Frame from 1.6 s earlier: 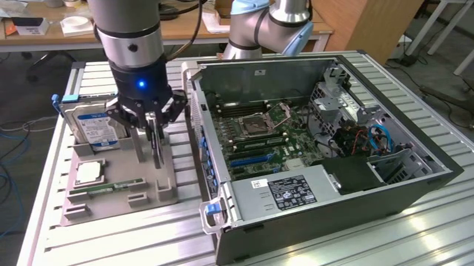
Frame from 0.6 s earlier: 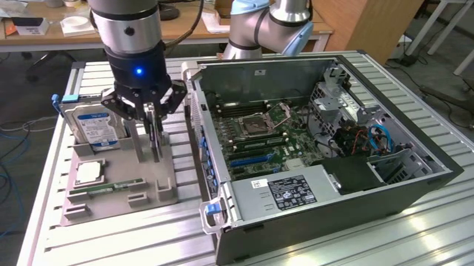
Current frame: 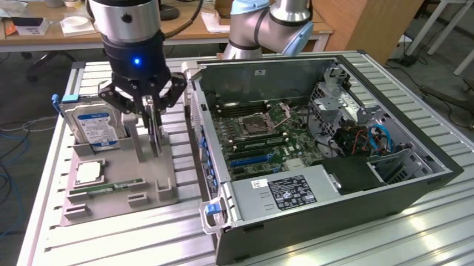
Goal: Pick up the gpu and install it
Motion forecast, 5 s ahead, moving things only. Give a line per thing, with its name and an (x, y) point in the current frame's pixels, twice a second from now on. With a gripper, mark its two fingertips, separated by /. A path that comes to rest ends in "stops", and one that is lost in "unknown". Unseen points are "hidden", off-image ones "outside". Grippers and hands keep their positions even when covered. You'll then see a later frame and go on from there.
graphics card: (153, 126) (151, 118) (150, 110) (148, 101) (146, 92) (144, 84) (147, 80) (151, 78) (155, 76) (159, 74) (164, 73)
gripper: (159, 123)/(149, 125) (158, 116)/(147, 118) (156, 109)/(146, 110) (155, 100)/(144, 101) (153, 92)/(142, 94) (152, 85)/(140, 86) (150, 76)/(138, 77) (150, 76)/(138, 77) (153, 76)/(142, 77) (162, 75)/(151, 76) (171, 75)/(159, 76)

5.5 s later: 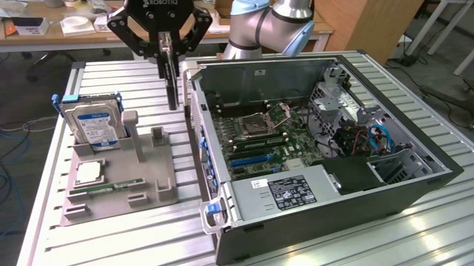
graphics card: (170, 72) (172, 73) (175, 73) (179, 72) (187, 72) (194, 72) (201, 72) (207, 71) (214, 71) (221, 71) (227, 70)
gripper: (175, 75)/(164, 76) (177, 75)/(166, 76) (180, 75)/(169, 76) (184, 75)/(174, 76) (191, 74)/(180, 75) (198, 74)/(187, 74) (203, 73)/(192, 74) (209, 73)/(199, 73) (215, 72)/(205, 73) (221, 72)/(211, 72) (227, 71)/(217, 72)

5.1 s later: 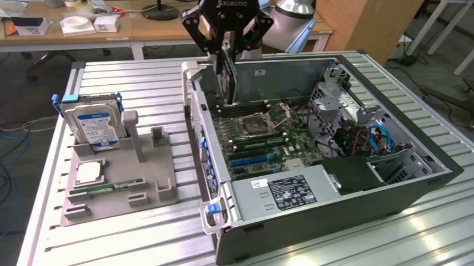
graphics card: (228, 70) (236, 70) (245, 70) (254, 69) (262, 69) (269, 69) (275, 69) (280, 69) (289, 69) (295, 69) (295, 70)
gripper: (229, 71)/(219, 72) (237, 71)/(227, 71) (246, 70)/(236, 70) (253, 69)/(244, 70) (259, 69)/(250, 69) (269, 68)/(260, 69) (272, 68)/(264, 69) (278, 67)/(269, 68) (293, 67)/(285, 68) stops

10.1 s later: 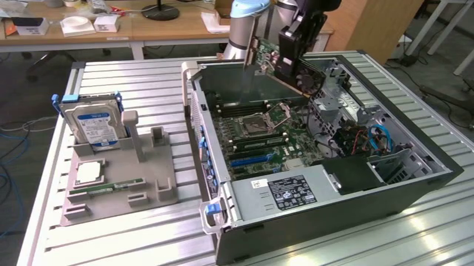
graphics card: (287, 69) (286, 69) (285, 69) (284, 69) (283, 70) (283, 71) (282, 71) (282, 72) (281, 73) stops
gripper: (291, 70)/(286, 74) (290, 70)/(286, 74) (289, 71)/(286, 75) (288, 71)/(287, 76) (288, 72)/(287, 77) (287, 72)/(287, 78) (287, 73)/(287, 78) (286, 74)/(288, 79) (286, 75)/(288, 80) stops

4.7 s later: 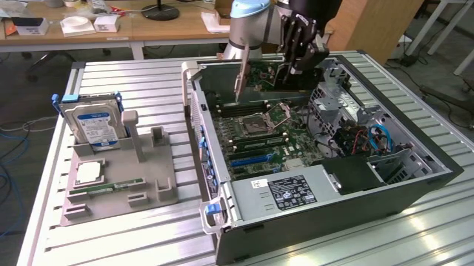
graphics card: (281, 75) (280, 76) (280, 78) (280, 80) (280, 82) (279, 83) (279, 84) (278, 85) (276, 86) stops
gripper: (285, 77)/(288, 82) (284, 78)/(288, 84) (284, 78)/(288, 83) (285, 78)/(289, 84) (285, 81)/(289, 87) (284, 84)/(288, 90) (284, 85)/(287, 90) (283, 85)/(287, 91) (281, 86)/(285, 92) stops

